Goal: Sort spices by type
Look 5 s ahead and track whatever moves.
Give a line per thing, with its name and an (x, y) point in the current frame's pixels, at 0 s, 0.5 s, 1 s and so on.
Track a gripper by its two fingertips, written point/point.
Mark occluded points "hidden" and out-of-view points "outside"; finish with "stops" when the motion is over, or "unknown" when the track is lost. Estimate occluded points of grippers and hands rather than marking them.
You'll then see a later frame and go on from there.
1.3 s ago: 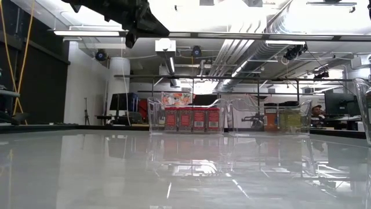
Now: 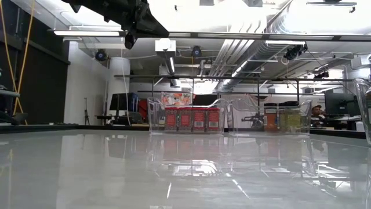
robot's left gripper: (168, 35)/(168, 35) (168, 36)/(168, 36) (168, 36)/(168, 36) (166, 41)/(166, 41) (166, 41)/(166, 41) (163, 46)/(163, 46) (162, 47)/(162, 47) (162, 47)/(162, 47) (162, 47)/(162, 47) (165, 6)/(165, 6) outside

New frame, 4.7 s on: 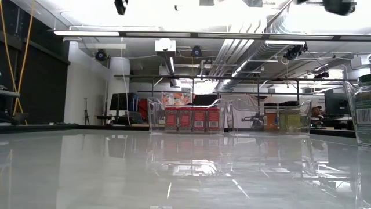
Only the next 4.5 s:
robot's left gripper: outside outside (110, 21)/(110, 21) (110, 23)/(110, 23) (110, 24)/(110, 24) (110, 24)/(110, 24) (110, 25)/(110, 25) (110, 27)/(110, 27) (95, 15)/(95, 15) (89, 6)/(89, 6)
robot's right gripper: (298, 5)/(298, 5) (238, 6)/(238, 6) (237, 9)/(237, 9) (248, 16)/(248, 16) (243, 20)/(243, 20) (290, 16)/(290, 16) (287, 56)/(287, 56) (288, 72)/(288, 72) (288, 71)/(288, 71) (290, 49)/(290, 49)

